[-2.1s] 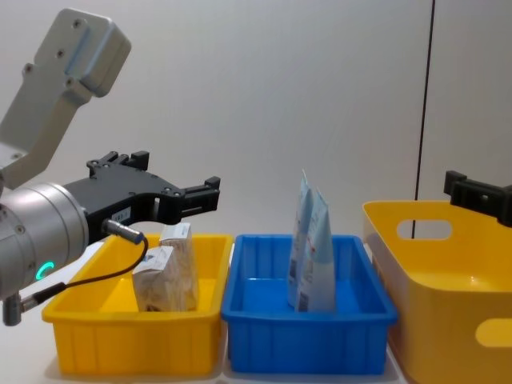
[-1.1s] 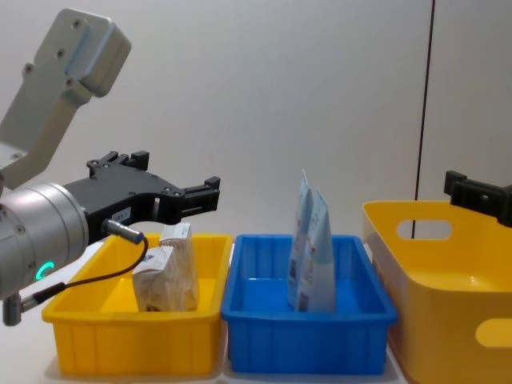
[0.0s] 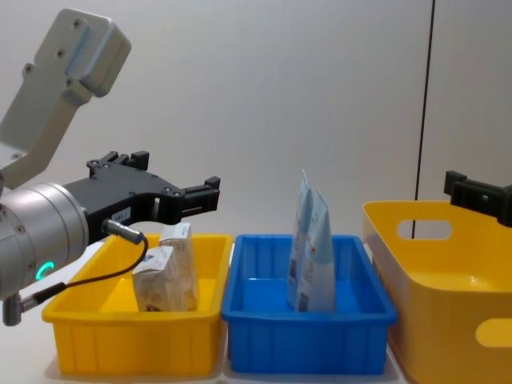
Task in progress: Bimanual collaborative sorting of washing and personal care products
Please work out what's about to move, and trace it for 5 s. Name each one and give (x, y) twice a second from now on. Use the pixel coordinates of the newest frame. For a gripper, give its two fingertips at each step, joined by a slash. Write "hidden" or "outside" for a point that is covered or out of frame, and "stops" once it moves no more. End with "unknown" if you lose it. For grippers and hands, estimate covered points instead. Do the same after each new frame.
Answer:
left gripper: (142, 159)/(215, 190) (142, 159)/(215, 190) (142, 159)/(215, 190) (142, 159)/(215, 190) (142, 159)/(215, 190) (142, 159)/(215, 190) (142, 177)/(214, 204) (141, 195)/(213, 217) (139, 213)/(209, 229) (133, 231)/(201, 239) (123, 247)/(191, 250)

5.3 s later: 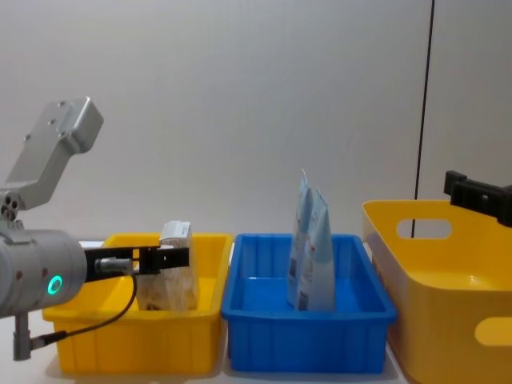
white carton with leaf pattern: (158, 294) (158, 294) (158, 294) (158, 294) (158, 292) (158, 289) (158, 287) (153, 256) (154, 204) (179, 155) (216, 120)
left gripper: (118, 256)/(185, 257) (115, 263)/(182, 262) (118, 268)/(184, 267) (121, 268)/(183, 267) (127, 266)/(180, 266) (134, 264)/(175, 264) (142, 261)/(169, 262) (138, 228)/(162, 231) (135, 172)/(161, 178) (153, 118)/(181, 127) (182, 76)/(208, 86)

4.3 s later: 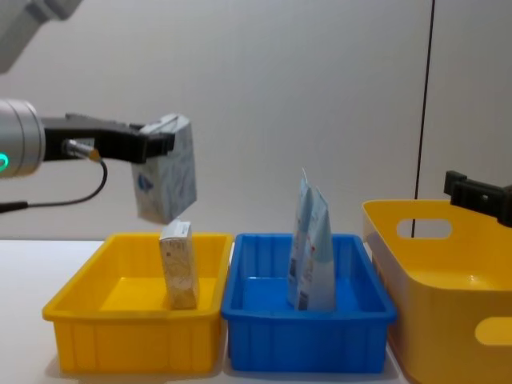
white carton with leaf pattern: (164, 169) (201, 134) (238, 100) (275, 80) (312, 118) (348, 156) (374, 191) (377, 218) (376, 221) (377, 217) (378, 216)
left gripper: (142, 134)/(170, 143) (171, 93)/(197, 102) (200, 51)/(225, 61) (230, 24)/(253, 35) (265, 54)/(285, 66) (299, 84)/(316, 97) (324, 114)/(339, 128) (330, 143)/(346, 161) (330, 146)/(346, 164) (330, 142)/(347, 160) (330, 141)/(347, 158)
right gripper: (450, 182)/(510, 161) (450, 182)/(510, 161) (450, 182)/(510, 161) (450, 182)/(510, 161) (450, 182)/(510, 161) (450, 182)/(510, 161) (450, 182)/(510, 161) (450, 182)/(510, 161) (450, 182)/(510, 161) (449, 183)/(510, 163) (445, 188)/(510, 172)

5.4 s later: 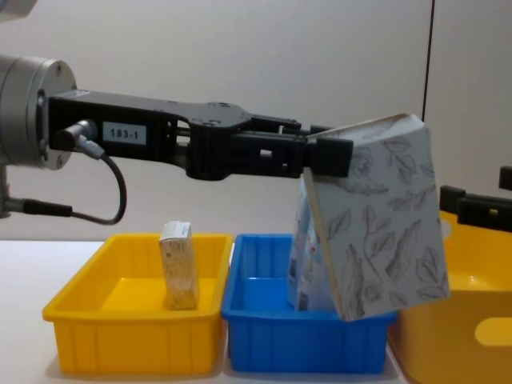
right gripper: (445, 199)/(505, 178) (462, 225)/(500, 190) (502, 262)/(506, 210) (510, 281)/(506, 219) (510, 285)/(483, 218) (477, 293)/(454, 224) (442, 291)/(429, 223) (408, 287)/(406, 220) (383, 279)/(390, 222) (377, 269)/(381, 235) (376, 267)/(381, 236)

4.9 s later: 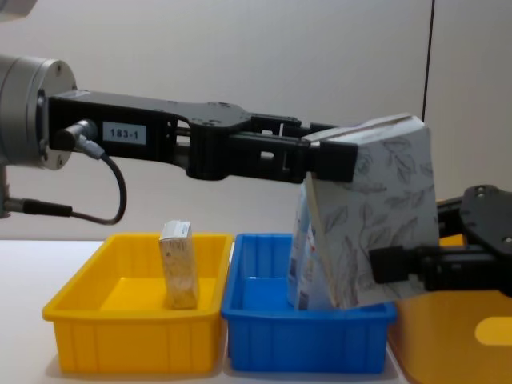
white carton with leaf pattern: (374, 210) (370, 218) (379, 223) (393, 206) (425, 175) (465, 146) (498, 130) (510, 136) (509, 156) (501, 176) (487, 205)
left gripper: (331, 138)/(351, 162) (317, 132)/(340, 159) (273, 120)/(307, 137) (230, 113)/(276, 123) (209, 127)/(262, 135) (210, 142)/(264, 149) (209, 149)/(264, 155) stops
right gripper: (376, 266)/(381, 235) (374, 272)/(381, 241) (381, 273)/(393, 243) (390, 250)/(410, 226) (414, 214)/(440, 197) (450, 179)/(477, 167) (488, 161)/(502, 152) (506, 167)/(510, 159) (502, 187)/(510, 179) (488, 206)/(510, 199) (479, 224)/(510, 217)

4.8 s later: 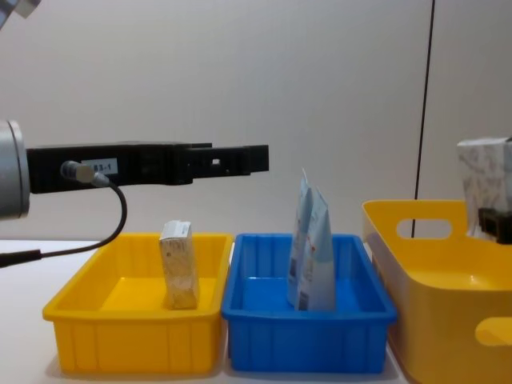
white carton with leaf pattern: (494, 191) (477, 225) (460, 259) (442, 293) stops
right gripper: (482, 219)/(510, 212) (475, 230)/(510, 223) (467, 241)/(510, 235) (460, 252)/(510, 246) (447, 241)/(502, 237) (435, 231)/(492, 227) (406, 218)/(461, 213) (374, 205)/(426, 197) (342, 207)/(388, 199) (312, 215)/(353, 208) (292, 225)/(333, 217)

